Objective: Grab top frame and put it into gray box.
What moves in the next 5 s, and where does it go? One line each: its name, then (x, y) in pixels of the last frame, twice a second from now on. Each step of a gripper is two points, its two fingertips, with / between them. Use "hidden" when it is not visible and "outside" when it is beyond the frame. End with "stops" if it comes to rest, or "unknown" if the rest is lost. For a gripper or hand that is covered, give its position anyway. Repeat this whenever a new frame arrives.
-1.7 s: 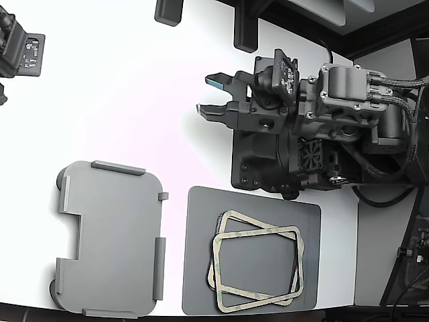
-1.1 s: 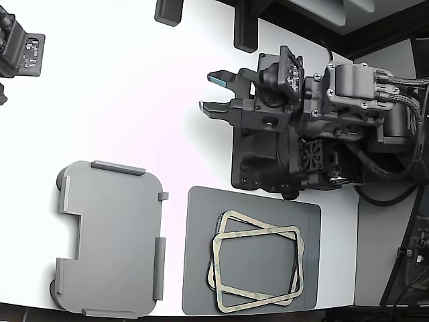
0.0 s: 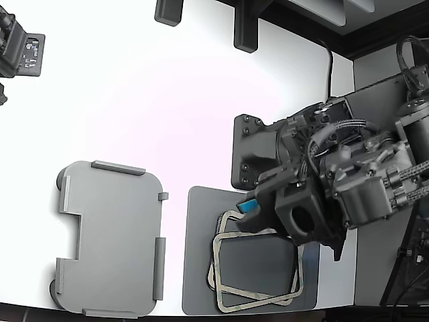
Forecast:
beige rectangular frame: (259, 267) (259, 267) (259, 267) (259, 267) (259, 267) (259, 267) (259, 267) (259, 267) (259, 267) (268, 264) (236, 263)
right gripper: (237, 206)/(237, 225) (255, 230)/(256, 240) (272, 255)/(275, 256) (282, 277)/(287, 273) (282, 291)/(286, 286) (280, 295)/(284, 289) (279, 297)/(282, 291) (278, 298)/(280, 293) (277, 298)/(279, 294) (284, 299)/(285, 295) (253, 278)/(253, 274)

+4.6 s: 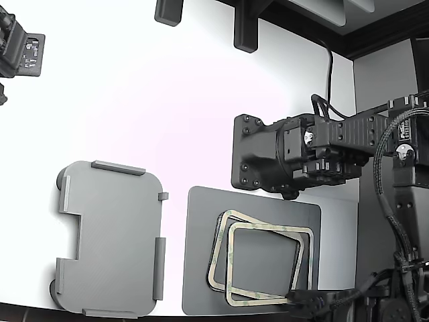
beige rectangular frame: (270, 264) (228, 263) (185, 263) (143, 263) (116, 234) (116, 240) (117, 240) (115, 240) stops
right gripper: (286, 300)/(287, 296) (245, 272)/(245, 268) (204, 244)/(203, 240) (163, 216)/(162, 213) (156, 216)/(154, 213) (154, 217)/(152, 214) (155, 217)/(153, 214) (154, 218)/(152, 215) (152, 218)/(150, 215) (152, 218)/(150, 214) (151, 218)/(147, 211)

